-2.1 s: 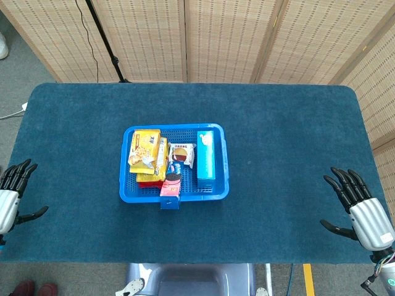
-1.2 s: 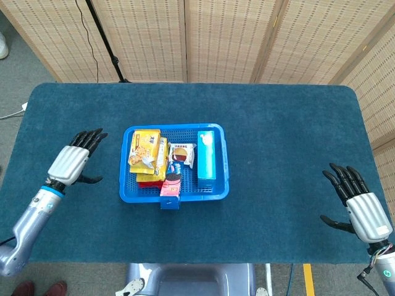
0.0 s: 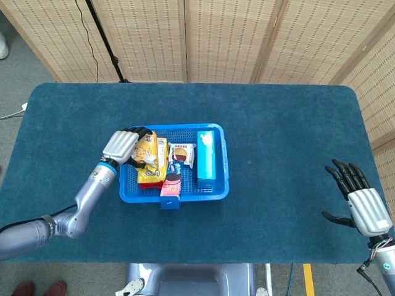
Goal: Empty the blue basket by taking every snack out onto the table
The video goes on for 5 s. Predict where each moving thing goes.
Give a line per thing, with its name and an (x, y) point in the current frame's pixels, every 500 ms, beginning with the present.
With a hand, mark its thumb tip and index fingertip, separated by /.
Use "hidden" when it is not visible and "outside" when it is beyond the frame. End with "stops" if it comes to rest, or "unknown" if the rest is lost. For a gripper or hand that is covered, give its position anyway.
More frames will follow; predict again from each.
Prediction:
small yellow snack bag: (144, 150) (114, 131) (93, 143) (96, 145) stops
blue and pink Oreo box: (172, 185) (172, 185) (172, 185) (172, 185) (172, 185) (170, 178) (167, 167) (107, 127) (100, 132) (127, 148) (127, 148)
left robot hand: (144, 165)/(152, 133) (115, 149)/(118, 110) (89, 158)/(87, 116) (121, 196)/(133, 156) (152, 218)/(171, 179) (159, 208)/(174, 174) (154, 192)/(165, 170) (100, 152)/(100, 129) (80, 148)/(74, 116) (66, 169)/(52, 122) (38, 192)/(20, 145)
right robot hand: (322, 212)/(325, 166) (320, 215)/(323, 170) (318, 217)/(320, 171) (318, 217)/(319, 172) (319, 217)/(320, 171) (319, 217)/(320, 171) (318, 218)/(319, 172) (317, 220)/(317, 175) (313, 220)/(310, 174) (295, 208)/(280, 168) (255, 192)/(224, 162)

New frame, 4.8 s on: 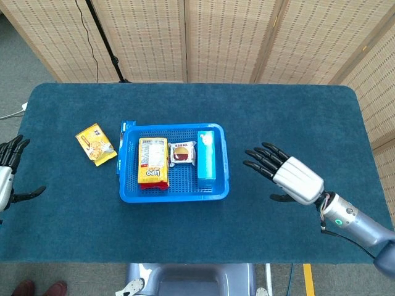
light blue snack box: (206, 158) (206, 158) (206, 158) (203, 158) (201, 159) (194, 153) (252, 99) (286, 121) (281, 138) stops
white cake packet: (183, 154) (183, 154) (183, 154) (182, 154) (181, 154) (173, 150) (183, 158) stops
left robot hand: (45, 187)/(30, 141) (33, 195)/(12, 148) (34, 195)/(14, 147) (34, 194)/(15, 146) (33, 193)/(13, 147) (33, 194)/(14, 147) (35, 197)/(16, 149) (40, 198)/(23, 150) (52, 197)/(41, 149) (95, 192)/(105, 144) (130, 185)/(149, 143)
right robot hand: (270, 196)/(243, 162) (237, 187)/(204, 162) (220, 179)/(190, 160) (209, 174)/(180, 156) (207, 171)/(176, 156) (201, 168)/(177, 154) (259, 123)/(238, 94) (287, 139)/(275, 113) (272, 160)/(254, 120) (309, 184)/(302, 141) (317, 205)/(317, 163)

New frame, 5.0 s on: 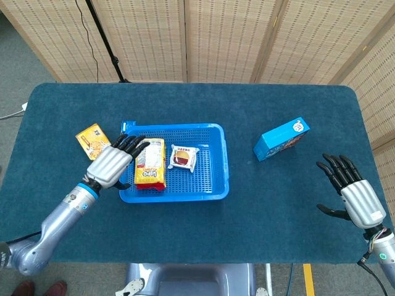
yellow and red Lipo bag: (150, 164) (150, 164) (150, 164) (150, 164) (156, 165) (157, 165) (157, 165) (157, 165) (162, 165) (146, 126) (97, 122)
white cake packet: (183, 158) (183, 158) (183, 158) (183, 158) (186, 156) (187, 155) (188, 155) (188, 155) (188, 154) (192, 157) (192, 157)
left robot hand: (130, 185)/(149, 143) (150, 184)/(168, 142) (146, 179)/(166, 140) (135, 177)/(159, 142) (147, 178)/(177, 143) (157, 178)/(186, 144) (148, 178)/(175, 149) (151, 181)/(178, 158) (156, 182)/(183, 160) (141, 144)/(162, 119) (93, 143)/(105, 108)

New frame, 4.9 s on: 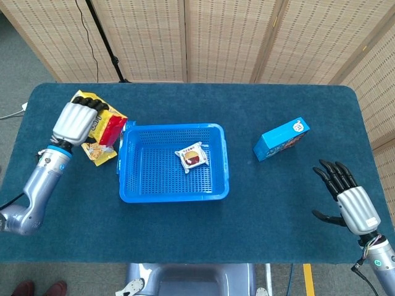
yellow and red Lipo bag: (98, 118) (94, 136) stops
white cake packet: (192, 157) (192, 157) (192, 157) (192, 157) (192, 157) (192, 157) (192, 157) (194, 163) (192, 162) (225, 137) (271, 148)
left robot hand: (95, 141)/(109, 108) (85, 154)/(91, 110) (67, 171)/(64, 124) (52, 185)/(40, 137) (52, 187)/(39, 140) (50, 186)/(37, 139) (49, 185)/(35, 139) (48, 185)/(34, 139) (51, 186)/(37, 140) (54, 189)/(42, 141) (57, 192)/(47, 144)
right robot hand: (312, 212)/(313, 168) (310, 210)/(309, 166) (271, 190)/(255, 150) (233, 173)/(204, 135) (202, 173)/(175, 137) (194, 174)/(170, 143) (199, 175)/(176, 147) (199, 174)/(181, 152) (193, 171)/(180, 150) (223, 148)/(215, 124) (269, 159)/(261, 134)

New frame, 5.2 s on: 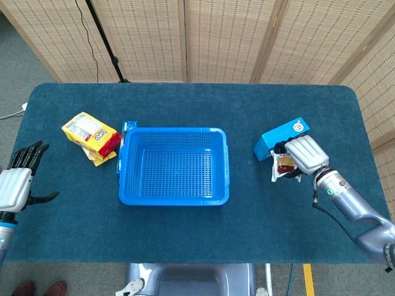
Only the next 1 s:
white cake packet: (286, 165) (278, 175) (269, 184)
left robot hand: (58, 193)/(49, 146) (49, 201)/(38, 154) (40, 208)/(28, 162)
right robot hand: (286, 176)/(275, 151) (296, 183)/(289, 149) (307, 191)/(304, 147)

